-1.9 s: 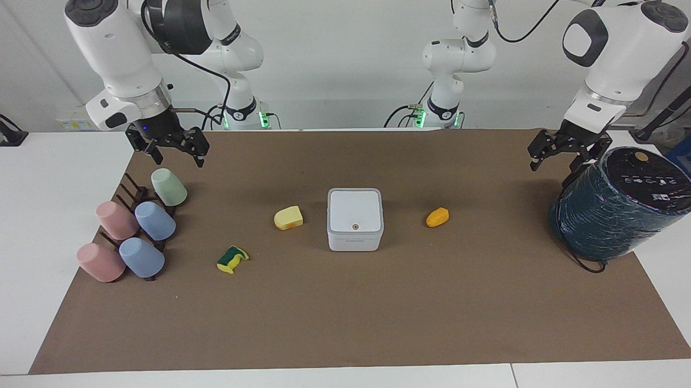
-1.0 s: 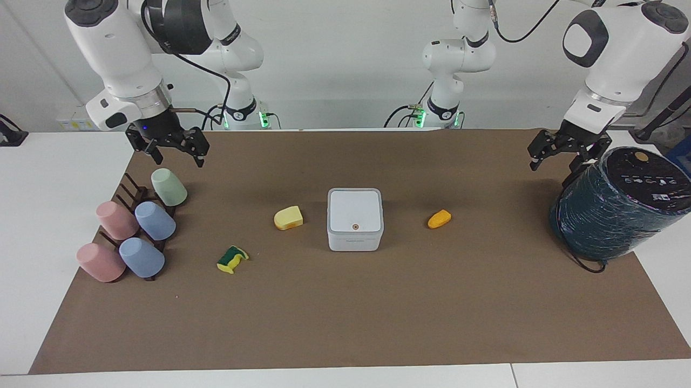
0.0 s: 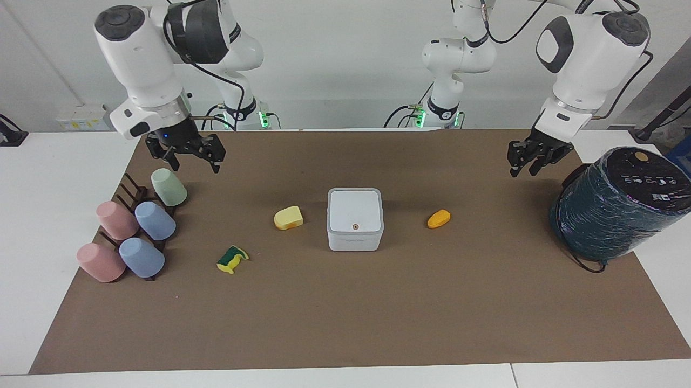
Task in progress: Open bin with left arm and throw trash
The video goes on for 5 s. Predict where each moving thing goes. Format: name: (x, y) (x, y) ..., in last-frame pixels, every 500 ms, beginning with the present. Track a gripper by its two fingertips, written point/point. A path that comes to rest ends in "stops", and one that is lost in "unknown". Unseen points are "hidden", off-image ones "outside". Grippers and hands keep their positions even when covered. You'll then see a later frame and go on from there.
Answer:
yellow sponge piece: (288, 218) (288, 218) (288, 218) (288, 218) (287, 219) (277, 226) (272, 229) (282, 224) (321, 213) (346, 211) (354, 213)
robot's left gripper: (511, 174)/(528, 173) (481, 181)/(482, 181) (435, 196)/(435, 196) (399, 208)/(399, 208) (380, 214)/(380, 214) (362, 225)/(362, 225) (378, 223)/(378, 223) (409, 218)/(409, 218) (436, 218)/(442, 214) (454, 228)/(479, 223) (445, 224)/(472, 225)
robot's right gripper: (189, 173)/(225, 176) (233, 194)/(262, 202) (253, 206)/(277, 219) (266, 212)/(287, 226) (278, 220)/(291, 230) (275, 231)/(277, 233) (265, 234)/(266, 235) (286, 227)/(288, 228) (330, 211)/(332, 213) (339, 217)/(343, 219) (331, 208)/(354, 220)

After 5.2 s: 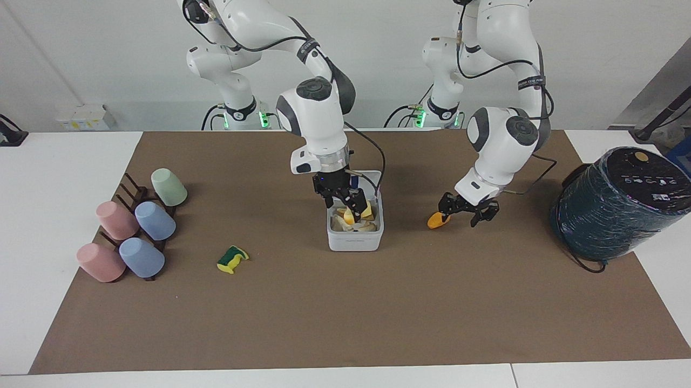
orange oval piece: (438, 219) (438, 219) (438, 218) (437, 217) (438, 217) (440, 221) (416, 219) (378, 207) (366, 207) (367, 224) (367, 224)
green and yellow sponge: (232, 259) (232, 259) (232, 259) (232, 259) (232, 259) (232, 258) (230, 258) (237, 259) (240, 260) (244, 258) (321, 233)
robot's left gripper: (444, 220)/(471, 225) (447, 217)/(471, 233) (432, 210)/(450, 227) (428, 207)/(440, 222) (432, 211)/(439, 219) (443, 224)/(453, 230) (415, 220)/(427, 224) (370, 205)/(381, 206) (356, 206)/(369, 206) (353, 206)/(378, 204) (456, 209)/(479, 205)
robot's right gripper: (331, 207)/(356, 220) (334, 207)/(359, 219) (294, 225)/(321, 238) (241, 262)/(269, 270) (241, 263)/(269, 271) (228, 255)/(257, 263) (226, 253)/(255, 259) (236, 256)/(244, 257) (237, 257)/(238, 257) (247, 251)/(247, 251) (315, 229)/(315, 230)

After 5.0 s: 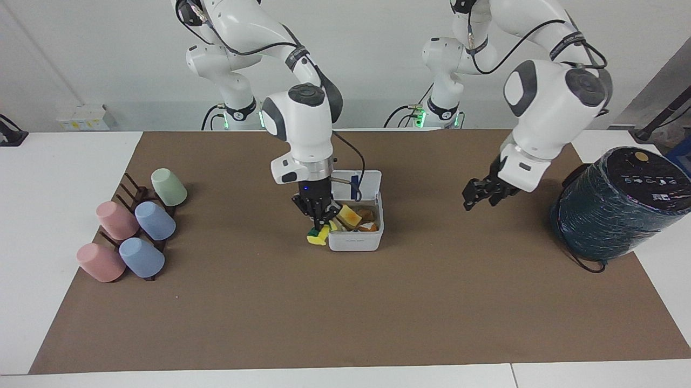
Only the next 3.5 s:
green and yellow sponge: (321, 233) (336, 224) (362, 213) stops
robot's left gripper: (456, 209)/(479, 205) (524, 194)/(548, 192) (543, 164)/(575, 162) (545, 175)/(581, 173) (539, 172)/(575, 171) (539, 173)/(576, 172) stops
robot's right gripper: (315, 229)/(315, 230) (354, 201)/(359, 202) (330, 201)/(361, 207) (274, 197)/(303, 208) (200, 182)/(235, 190) (165, 156)/(201, 160) (165, 153)/(202, 156) (166, 149)/(203, 153)

